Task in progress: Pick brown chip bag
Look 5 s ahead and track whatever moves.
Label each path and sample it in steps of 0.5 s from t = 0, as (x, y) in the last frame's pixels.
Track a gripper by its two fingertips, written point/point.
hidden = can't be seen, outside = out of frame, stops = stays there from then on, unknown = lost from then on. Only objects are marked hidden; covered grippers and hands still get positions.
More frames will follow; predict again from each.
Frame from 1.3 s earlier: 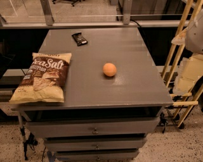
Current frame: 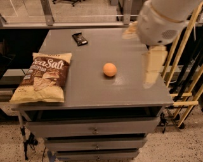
robot gripper: (122, 37)/(147, 87) (120, 36)/(145, 86) (117, 35)/(143, 85) (73, 47)/(109, 89) (58, 51)/(97, 90) (50, 54)/(90, 90) (38, 62)/(79, 92) (38, 68)/(75, 93) (40, 69)/(69, 87) (43, 68)/(62, 78) (46, 66)/(56, 69)

